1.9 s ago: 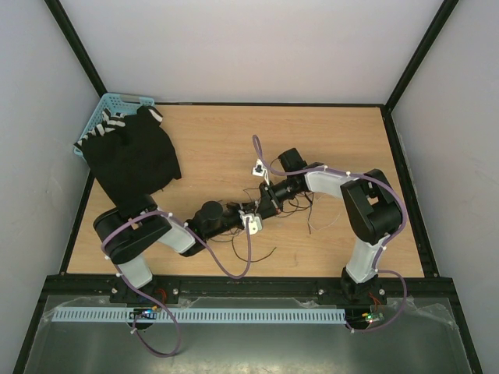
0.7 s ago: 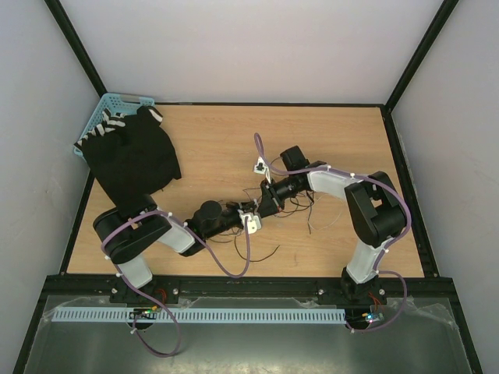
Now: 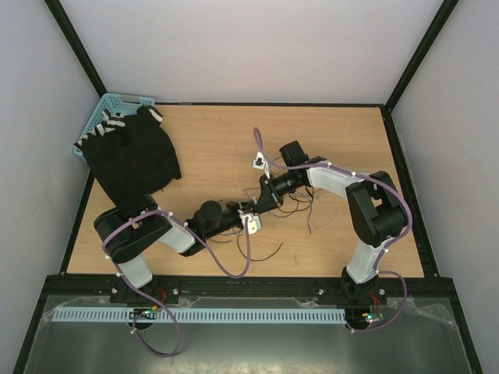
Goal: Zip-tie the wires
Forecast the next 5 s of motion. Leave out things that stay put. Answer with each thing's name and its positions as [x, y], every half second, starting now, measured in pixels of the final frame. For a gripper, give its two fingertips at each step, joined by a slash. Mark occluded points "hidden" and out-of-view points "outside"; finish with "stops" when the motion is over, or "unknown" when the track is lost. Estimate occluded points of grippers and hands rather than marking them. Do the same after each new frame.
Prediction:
robot's right gripper: [254, 212]/[254, 212] [253, 211]/[253, 211] [256, 214]/[256, 214] [257, 214]/[258, 210] [259, 213]/[263, 205] [258, 208]/[263, 200] [256, 205]/[258, 199] [255, 207]/[257, 202] [256, 209]/[256, 207] [255, 204]/[255, 204] [254, 196]/[254, 196]

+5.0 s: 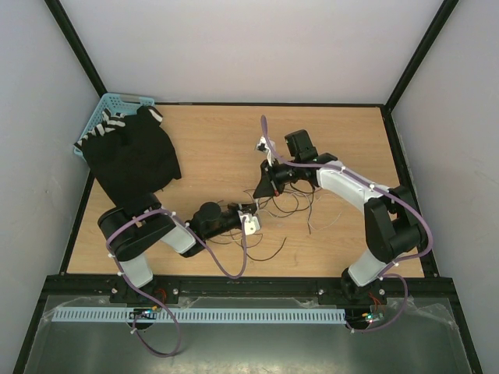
white zip tie: [257, 204] [257, 202] [257, 201] [256, 201] [257, 200] [258, 199] [258, 196] [258, 193] [257, 191] stops
robot's left gripper: [260, 205]/[260, 206] [260, 205]/[260, 205] [259, 203]/[259, 204] [254, 200]/[256, 206] [238, 183]/[253, 204] [243, 191]/[257, 208] [254, 189]/[265, 202] [257, 187]/[264, 194] [256, 185]/[262, 190] [261, 186]/[262, 187] [261, 188]/[262, 189]
robot's right gripper: [254, 195]/[254, 195] [254, 192]/[254, 192] [253, 189]/[253, 189] [254, 193]/[254, 193] [257, 188]/[257, 188] [262, 185]/[262, 185] stops

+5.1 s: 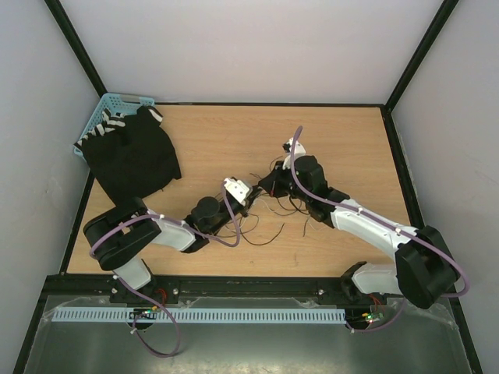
bundle of thin wires: [266, 206] [268, 206] [270, 205] [271, 205] [269, 204] [265, 201] [252, 201] [245, 202] [244, 204] [244, 205] [238, 200]
white zip tie: [257, 188] [258, 184] [260, 179] [261, 176] [258, 169] [249, 156] [246, 158] [245, 161] [244, 162] [240, 160] [227, 151]
robot's left gripper: [261, 188]/[261, 189] [258, 191]/[259, 192] [257, 193]/[258, 193] [256, 192]/[257, 193] [254, 192]/[255, 193] [242, 178]/[243, 179] [236, 176]/[237, 176] [235, 184]/[236, 184] [234, 185]/[235, 186] [230, 182]/[231, 183] [220, 177]/[221, 177]
robot's right gripper: [260, 182]/[260, 182] [262, 173]/[262, 173] [266, 161]/[266, 161] [269, 153]/[269, 153] [268, 148]/[271, 148] [285, 152]/[309, 140] [265, 192]/[276, 177] [242, 202]/[250, 191] [235, 203]/[239, 198] [239, 201]/[239, 201] [251, 195]/[251, 195]

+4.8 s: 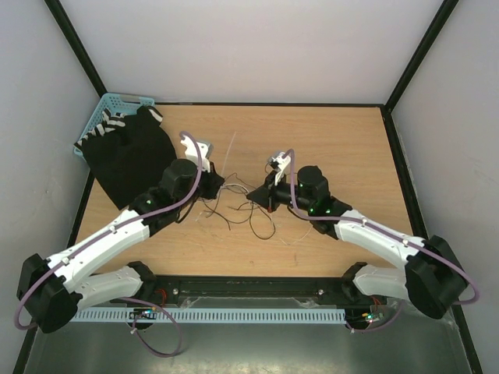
bundle of thin wires: [240, 203] [235, 196] [234, 192] [233, 190] [232, 189] stops
white zip tie: [228, 155] [225, 143] [224, 138] [224, 138] [225, 131] stops
robot's left gripper: [222, 178]/[223, 179] [219, 166]/[220, 167] [216, 163]/[218, 163] [216, 162]/[217, 163] [216, 154]/[217, 155] [214, 155]/[216, 155] stops
robot's right gripper: [247, 196]/[247, 196] [257, 193]/[257, 193] [264, 189]/[264, 189] [265, 191]/[265, 191] [263, 191]/[270, 185] [257, 189]/[266, 180] [248, 182]/[254, 173] [235, 177]/[240, 170] [234, 175]/[237, 171] [235, 173]/[236, 172] [236, 180]/[238, 177]

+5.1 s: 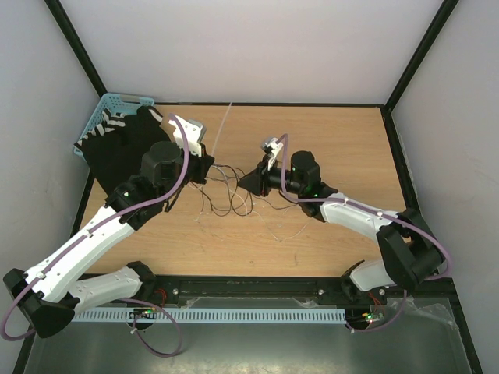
bundle of thin wires: [228, 191] [228, 191] [228, 191] [229, 191] [230, 191] [230, 191] [229, 192] [229, 193] [232, 195] [237, 199] [239, 200]
white zip tie: [221, 129] [221, 129] [222, 130] [223, 130] [222, 130] [219, 131] [218, 131] [218, 131] [221, 134] [228, 142] [233, 143]
robot's left gripper: [212, 157]/[213, 158] [212, 157]/[213, 157] [212, 157]/[213, 158] [213, 158]/[214, 158] [212, 158]/[214, 158] [208, 158]/[210, 158] [208, 158]/[209, 158] [208, 158]/[209, 159] [210, 160]/[212, 161] [218, 167]/[219, 168] [223, 168]/[224, 168]
robot's right gripper: [237, 183]/[239, 180] [240, 186]/[245, 179] [234, 192]/[240, 186] [231, 188]/[236, 183] [236, 184]/[236, 184] [252, 190]/[252, 190] [253, 196]/[258, 192] [247, 198]/[256, 186] [238, 163]/[250, 152] [228, 147]/[240, 144] [222, 154]/[227, 154]

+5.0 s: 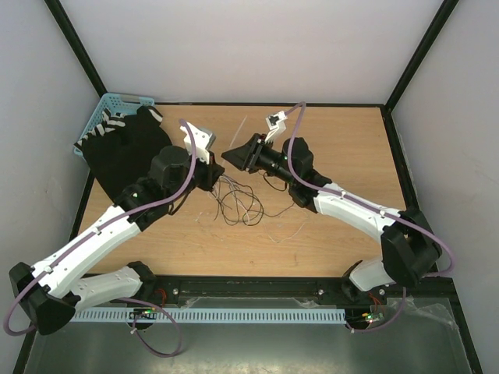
bundle of thin wires: [239, 200] [239, 199] [244, 199] [245, 199] [245, 197] [245, 198] [244, 197] [247, 196] [247, 197] [249, 198] [251, 199]
white zip tie: [233, 143] [229, 136] [228, 133] [230, 133] [230, 132] [229, 133] [231, 132] [231, 131] [232, 130] [235, 131] [238, 132]
robot's left gripper: [223, 167]/[224, 168] [224, 167]/[225, 167] [229, 171]/[230, 171] [228, 171]/[231, 173] [220, 166]/[233, 172] [222, 163]/[230, 167] [232, 165]/[234, 167] [231, 162]/[236, 165] [234, 163]/[236, 165] [236, 167]/[237, 167] [243, 171]/[244, 171]
robot's right gripper: [222, 154]/[226, 154] [222, 151]/[222, 151] [225, 144]/[225, 144] [225, 146]/[225, 146] [226, 145]/[226, 145] [225, 148]/[225, 148] [226, 147]/[226, 147] [226, 148]/[226, 148] [226, 146]/[226, 146] [230, 146]/[230, 146] [235, 148]/[235, 148]

